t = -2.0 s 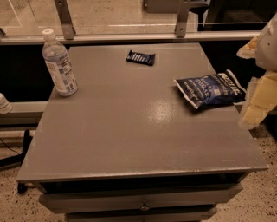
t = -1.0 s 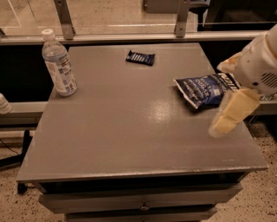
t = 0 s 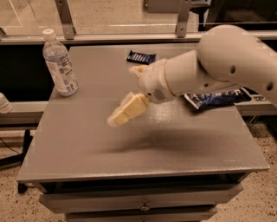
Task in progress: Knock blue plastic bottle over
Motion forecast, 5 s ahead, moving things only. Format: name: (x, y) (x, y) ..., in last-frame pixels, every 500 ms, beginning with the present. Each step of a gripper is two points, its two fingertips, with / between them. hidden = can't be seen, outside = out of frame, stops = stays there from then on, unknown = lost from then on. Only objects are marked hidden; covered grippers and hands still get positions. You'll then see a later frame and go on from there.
clear plastic bottle with blue label: (60, 65) (60, 65) (60, 65) (60, 65) (60, 65) (60, 65) (60, 65) (60, 65) (60, 65) (69, 63) (86, 53)
robot gripper: (111, 122)/(130, 69) (105, 118)/(126, 66) (99, 114)/(122, 63) (90, 108)/(115, 58) (78, 98)/(104, 53) (65, 91)/(91, 49) (48, 88)/(76, 49) (43, 83)/(63, 55) (46, 79)/(63, 59) (58, 80)/(72, 60) (77, 73)/(90, 52)

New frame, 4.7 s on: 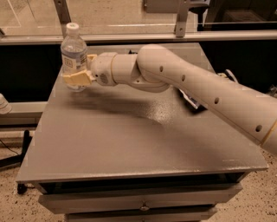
clear plastic bottle with blue label: (75, 59) (92, 50) (103, 57) (112, 73) (121, 89) (116, 91) (111, 93) (106, 96) (106, 91) (107, 94) (108, 95)
robot gripper: (64, 78)/(78, 58) (83, 71)/(95, 50) (99, 79)/(109, 57) (112, 93)/(120, 73) (126, 108)/(132, 88) (121, 111)/(127, 90) (116, 113)/(122, 91) (110, 119)/(119, 87) (105, 127)/(119, 73) (102, 127)/(117, 72) (107, 130)/(122, 73)

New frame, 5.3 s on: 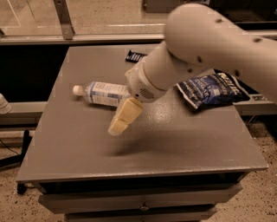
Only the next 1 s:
robot gripper: (113, 133)/(127, 74) (124, 131)/(149, 73) (135, 129)/(171, 72)

